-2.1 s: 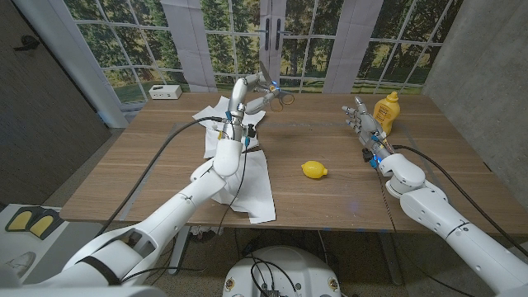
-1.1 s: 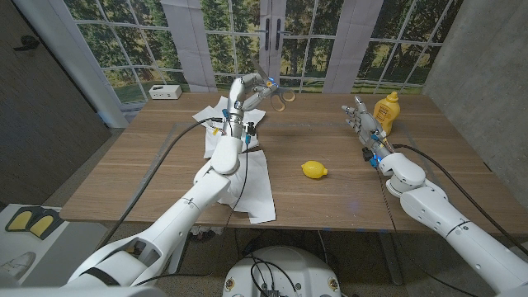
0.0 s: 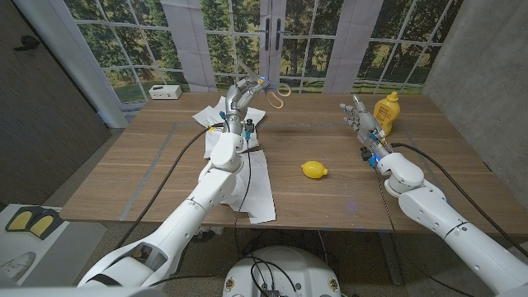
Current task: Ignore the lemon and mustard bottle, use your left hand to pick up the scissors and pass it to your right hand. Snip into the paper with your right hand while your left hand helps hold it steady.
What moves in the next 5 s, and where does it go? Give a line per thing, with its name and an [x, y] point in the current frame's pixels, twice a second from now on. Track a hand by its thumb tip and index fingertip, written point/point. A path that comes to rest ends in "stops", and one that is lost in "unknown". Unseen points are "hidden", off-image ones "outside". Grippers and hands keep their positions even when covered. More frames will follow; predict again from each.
right robot hand: [355, 96]/[342, 106] [350, 97]/[337, 106] [345, 97]/[334, 104] [340, 97]/[332, 102] [333, 97]/[328, 98] [325, 95]/[323, 93] [317, 94]/[318, 88] [307, 97]/[313, 86] [300, 99]/[307, 83] [296, 99]/[303, 82] [291, 99]/[297, 81]

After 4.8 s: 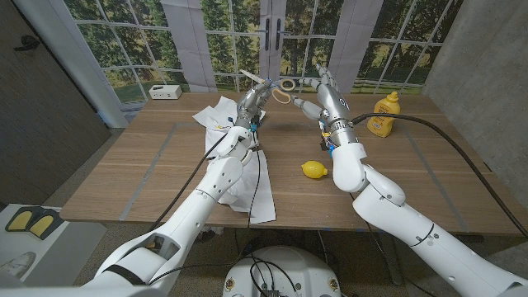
right robot hand: [293, 99]/[300, 82] [288, 99]/[293, 81] [285, 97]/[289, 80] [283, 95]/[285, 80] stops

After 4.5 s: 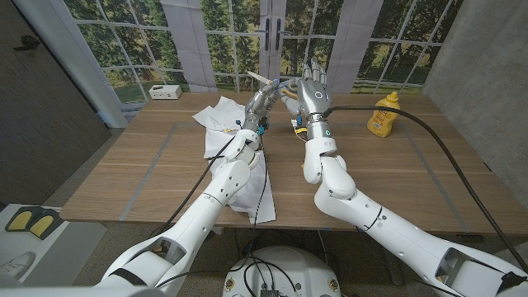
right robot hand: [282, 95]/[284, 84] [282, 94]/[285, 84] [282, 93]/[286, 84] [282, 93]/[287, 84] [285, 96]/[290, 85] [285, 97]/[291, 85] [285, 97]/[291, 85] [286, 97]/[292, 85] [287, 98]/[294, 86] stops

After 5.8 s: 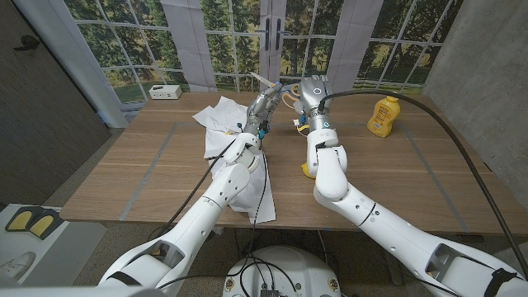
grey and orange scissors: [280, 89] [280, 90] [281, 90] [281, 89] [282, 89] [284, 90] [285, 91] [288, 88] [291, 85] [294, 82] [296, 80]
left robot hand: [278, 86]/[280, 84] [278, 86]/[280, 84] [279, 86]/[280, 85] [279, 84]/[280, 85] [278, 82]/[281, 84] [277, 78]/[282, 82] stops
right robot hand: [292, 102]/[296, 90] [293, 103]/[296, 91] [294, 103]/[297, 91] [294, 103]/[297, 91] [294, 103]/[299, 91] [296, 104]/[300, 92] [297, 105]/[302, 92] [299, 103]/[305, 91] stops

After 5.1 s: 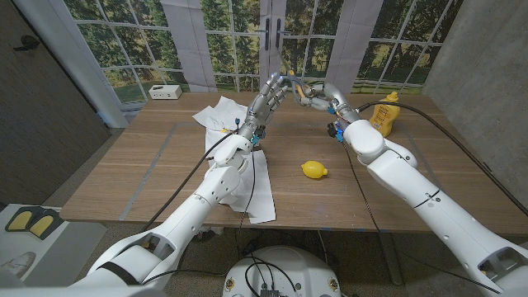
grey and orange scissors: [296, 79] [299, 76] [305, 73] [308, 73] [311, 73] [313, 74] [316, 79] [318, 83] [316, 80] [313, 78] [308, 79]
right robot hand: [302, 99]/[308, 91] [300, 96]/[307, 91] [299, 91]/[306, 93] [301, 89]/[305, 94] [302, 87]/[305, 94] stops

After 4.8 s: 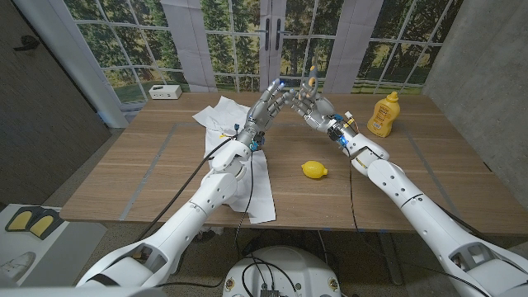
grey and orange scissors: [311, 78] [304, 81] [306, 83] [309, 84] [313, 86] [314, 88] [314, 90] [312, 88] [306, 81] [299, 81] [299, 81]
right robot hand: [303, 83]/[302, 94] [310, 89]/[302, 98] [311, 90]/[303, 99] [313, 91]/[302, 99] [310, 89]/[301, 96] [308, 88]/[301, 94] stops

